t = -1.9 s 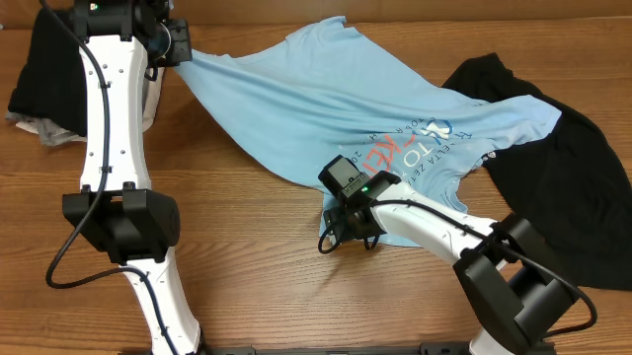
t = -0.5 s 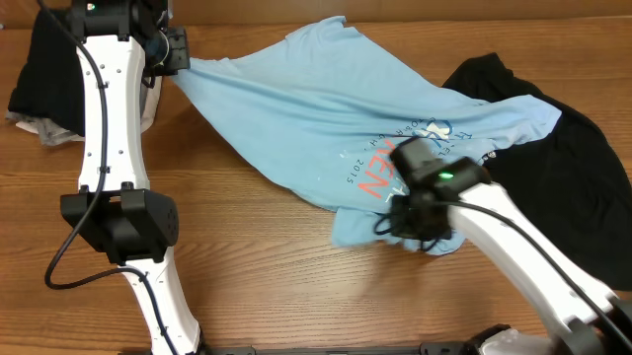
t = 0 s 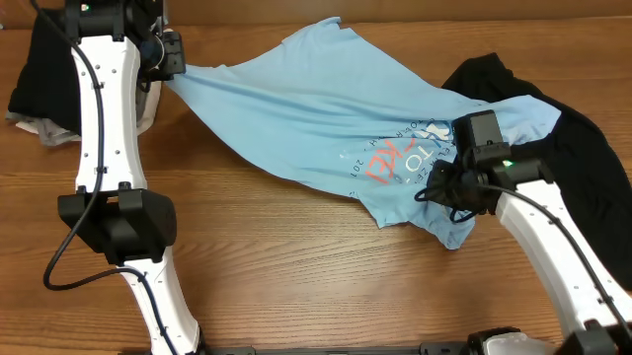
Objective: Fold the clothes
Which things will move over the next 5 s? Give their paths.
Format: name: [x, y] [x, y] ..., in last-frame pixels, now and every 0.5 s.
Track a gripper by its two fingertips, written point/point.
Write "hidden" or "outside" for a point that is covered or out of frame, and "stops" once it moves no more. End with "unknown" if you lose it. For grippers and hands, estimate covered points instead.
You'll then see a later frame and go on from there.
light blue t-shirt: [359, 127] [361, 128] [346, 132] [314, 154] [308, 186] [307, 199] [305, 212] [301, 212] [299, 176] [302, 166] [299, 171]
robot's left gripper: [168, 72]/[169, 72] [174, 77]/[175, 76] [144, 65]/[144, 65] [103, 61]/[104, 61] [23, 108]/[24, 107] outside outside [73, 73]/[74, 73] [149, 36]/[149, 36] [173, 33]/[173, 33] [172, 61]/[173, 61]
robot's right gripper: [438, 191]/[438, 191] [434, 200]/[434, 200] [444, 197]/[444, 197] [494, 179]/[494, 179] [607, 197]/[607, 197] outside outside [504, 74]/[504, 74] [428, 36]/[428, 36] [423, 30]/[423, 30] [444, 79]/[444, 79]

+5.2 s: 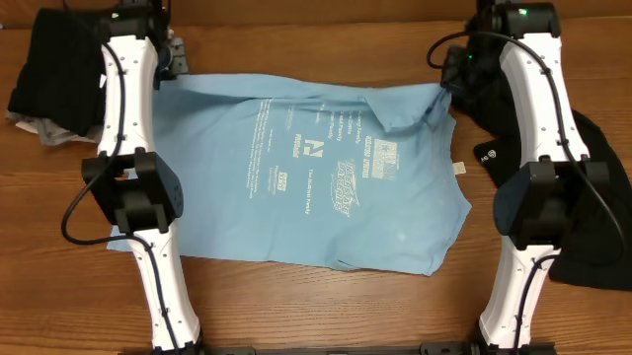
robot's left gripper: [163, 76]/[164, 76] [144, 103]/[144, 103] [143, 125]/[143, 125] [127, 131]/[155, 128] [126, 116]/[164, 112] [158, 94]/[195, 91] [175, 89]/[209, 88] [179, 85]/[206, 84] [172, 75]/[208, 73] [126, 32]/[187, 30] [105, 22]/[183, 23]
robot's right gripper: [452, 93]/[452, 93] [451, 118]/[451, 118] [445, 155]/[446, 155] [435, 149]/[455, 155] [422, 119]/[464, 129] [427, 100]/[458, 109] [437, 107]/[447, 111] [440, 94]/[440, 94] [437, 70]/[453, 76] [477, 32]/[506, 47] [490, 83]/[525, 99]

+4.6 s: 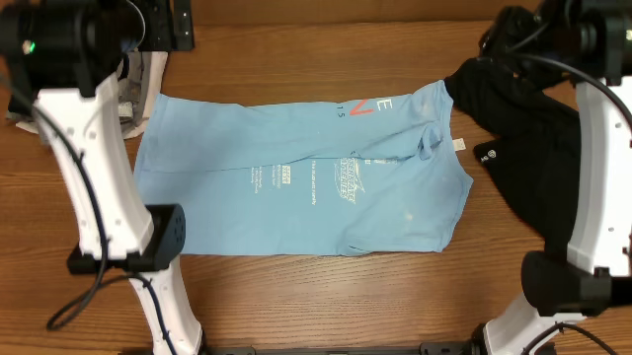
robot's left gripper: [121, 20]/[188, 19] [102, 44]/[180, 44] [125, 133]/[192, 129] [146, 192]/[199, 181] [133, 233]/[179, 211] [129, 245]/[174, 223] [131, 246]/[167, 229] [130, 253]/[173, 230] [124, 240]/[168, 214] [129, 262]/[168, 232] [137, 269]/[174, 239]
robot's right gripper: [483, 44]/[512, 59] [488, 102]/[525, 117] [457, 202]/[493, 218] [423, 231]/[453, 246] [417, 238]/[445, 254] [412, 233]/[439, 249] stops

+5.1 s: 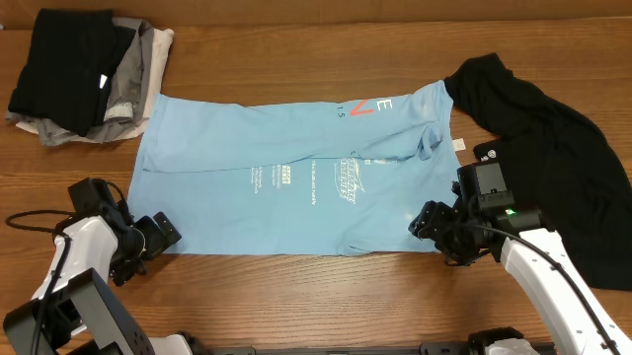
robot's left gripper: [137, 269]/[174, 239] [117, 269]/[152, 235] [113, 261]/[139, 236] [133, 242]/[133, 242] [139, 239]/[139, 238] stops
robot's right gripper: [411, 228]/[438, 245] [411, 229]/[438, 246] [411, 229]/[438, 246] [414, 240]/[439, 256] [413, 237]/[433, 251] [415, 243]/[431, 254] [428, 264]/[428, 264] [437, 249]/[437, 249] [415, 187]/[415, 187] [406, 192]/[436, 205] [411, 211]/[433, 221]

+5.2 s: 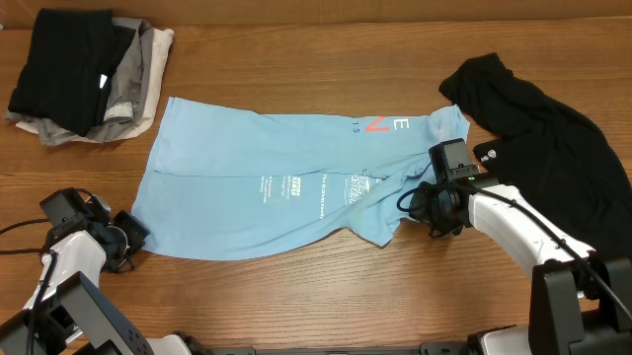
light blue t-shirt: [295, 177] [305, 182] [310, 185] [314, 184] [318, 169] stops
robot's left gripper: [138, 238]/[138, 238] [136, 230]/[136, 230] [129, 224]/[129, 224] [125, 220]/[126, 220] [121, 184]/[121, 184] [144, 150]/[144, 150] [153, 159]/[153, 159] [134, 161]/[175, 144] [152, 154]/[192, 148] [165, 147]/[187, 145] [170, 163]/[170, 163]
robot's right gripper: [416, 212]/[427, 218] [459, 235]/[459, 235] [474, 267]/[474, 267] [484, 253]/[484, 253] [458, 171]/[458, 171] [452, 142]/[453, 142] [456, 139]/[456, 139] [435, 150]/[479, 167] [436, 139]/[480, 157] [435, 141]/[480, 159] [432, 142]/[472, 159]

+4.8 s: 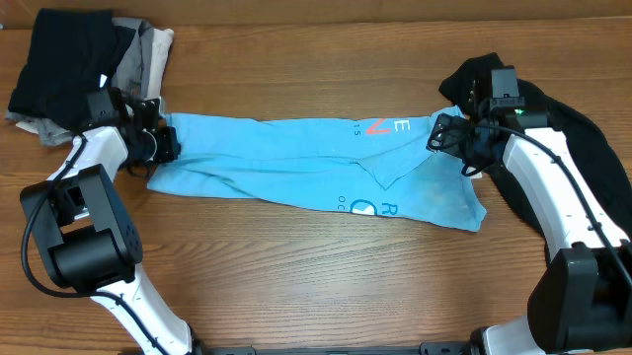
light blue t-shirt: [326, 166] [314, 168] [326, 169] [334, 170] [334, 170] [335, 170] [335, 170] [335, 170] [338, 170] [343, 170] [344, 170]
robot's left gripper: [178, 150]/[179, 150] [143, 142]/[143, 142] [185, 123]/[186, 123] [267, 128]/[267, 128] [307, 141]/[307, 141] [283, 143]/[321, 158] [264, 137]/[292, 148] [283, 152]/[283, 152] [297, 151]/[297, 151] [334, 180]/[345, 187] [314, 168]/[351, 190]

